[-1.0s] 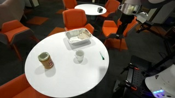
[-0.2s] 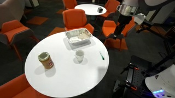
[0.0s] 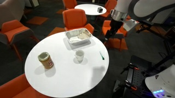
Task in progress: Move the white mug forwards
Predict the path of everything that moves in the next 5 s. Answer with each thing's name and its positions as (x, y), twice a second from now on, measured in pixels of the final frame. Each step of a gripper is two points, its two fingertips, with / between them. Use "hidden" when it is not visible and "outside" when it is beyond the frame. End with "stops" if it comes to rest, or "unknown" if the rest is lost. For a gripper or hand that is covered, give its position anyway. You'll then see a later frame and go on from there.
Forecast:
white mug: (80, 56) (80, 56) (80, 56) (80, 56) (80, 56) (81, 55) (82, 55) stops
gripper: (112, 37)/(106, 41) (99, 45)/(92, 49) (91, 48)/(84, 52) (88, 49)/(82, 52) (88, 51)/(83, 54) (87, 52)/(85, 53) (85, 51)/(84, 51) (87, 54)/(86, 55) (91, 49)/(88, 51) (93, 50)/(86, 54) (90, 51)/(84, 53)

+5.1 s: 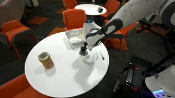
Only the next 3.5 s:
white mug: (83, 55) (83, 55) (82, 54) (82, 56) (88, 62) (95, 64) stops
gripper: (90, 51)/(84, 53) (88, 52)/(83, 54) (85, 53)/(84, 53) (83, 54)/(83, 55) (89, 61)/(88, 62) (98, 62)/(98, 62) (98, 62)/(97, 63) (100, 52)/(96, 57)

